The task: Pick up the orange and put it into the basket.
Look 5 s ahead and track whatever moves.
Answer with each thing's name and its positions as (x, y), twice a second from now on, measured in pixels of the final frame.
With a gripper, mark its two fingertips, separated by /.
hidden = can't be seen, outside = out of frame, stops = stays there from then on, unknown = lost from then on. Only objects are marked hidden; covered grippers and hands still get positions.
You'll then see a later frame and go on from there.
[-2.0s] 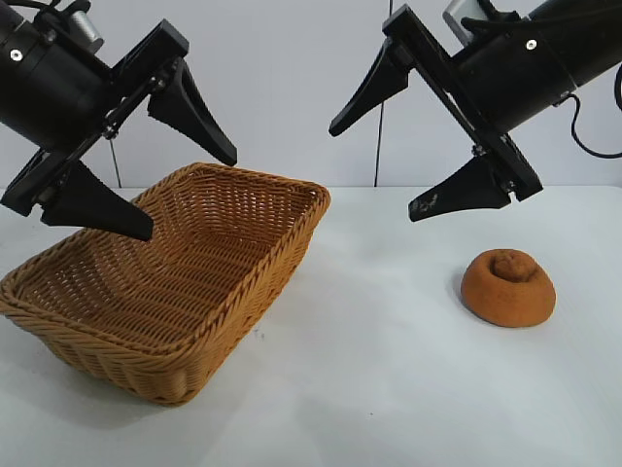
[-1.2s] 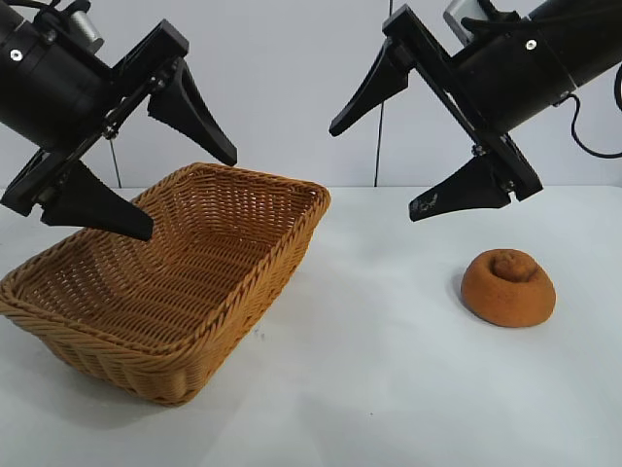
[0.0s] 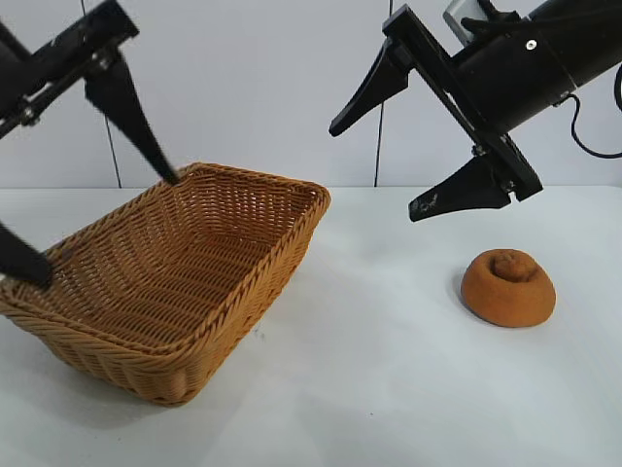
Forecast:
woven wicker basket: (171, 280) (171, 280) (172, 280) (184, 270) (205, 242) (227, 232) (245, 251) (250, 269) (255, 287) stops
robot's left gripper: (80, 268)/(159, 207) (44, 335)/(120, 278) (63, 414)/(127, 360) (105, 382)/(114, 373) (92, 291)/(99, 285) (96, 257)/(105, 254) (117, 277)/(126, 275) (131, 316)/(139, 314) (111, 277)/(165, 261) (1, 156)/(59, 152) outside/(16, 130)

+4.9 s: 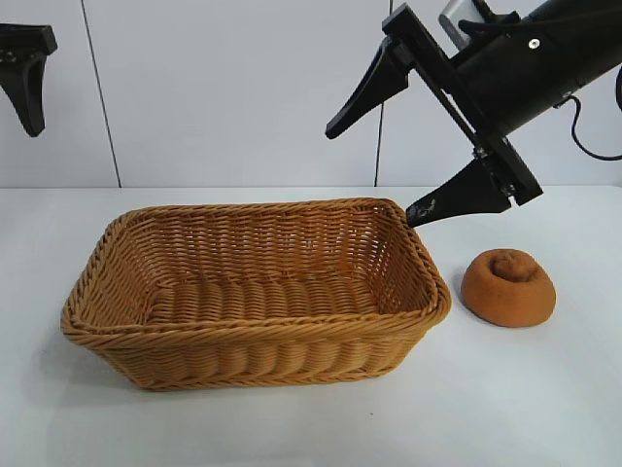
soft toy orange: (507, 288) (507, 288) (507, 288) (507, 288) (507, 288) (507, 288) (507, 288) (514, 283) (544, 206) (506, 108) (323, 148)
robot's left gripper: outside/(20, 142) outside outside stops
robot's right gripper: (343, 168)/(392, 221) (341, 170)/(391, 223) (338, 172)/(389, 228) (329, 122)/(379, 179) (433, 138)/(498, 160) (532, 172)/(600, 185) (488, 277)/(549, 292) (518, 312)/(532, 315) (543, 225)/(549, 226) (503, 128)/(509, 129) (310, 166)/(316, 167)

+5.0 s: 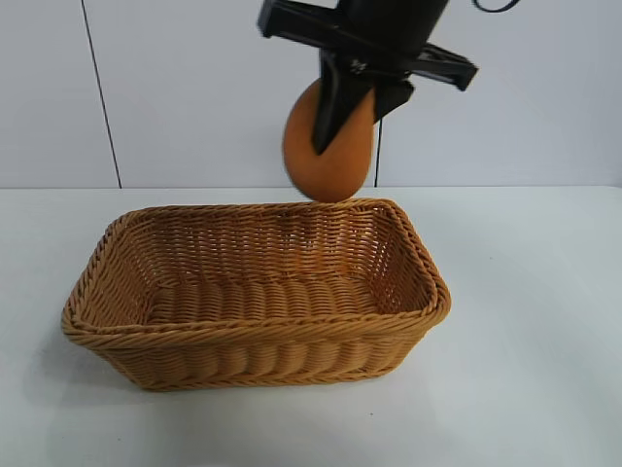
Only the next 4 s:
soft toy orange: (328, 140) (261, 241) (269, 288) (272, 291) (275, 294) stops
robot's right gripper: (324, 161)/(330, 162) (260, 263)/(266, 263) (265, 310)/(273, 310) (242, 238)/(307, 234) (291, 142)/(352, 140) (490, 129)/(549, 131) (551, 157)/(615, 160) outside outside

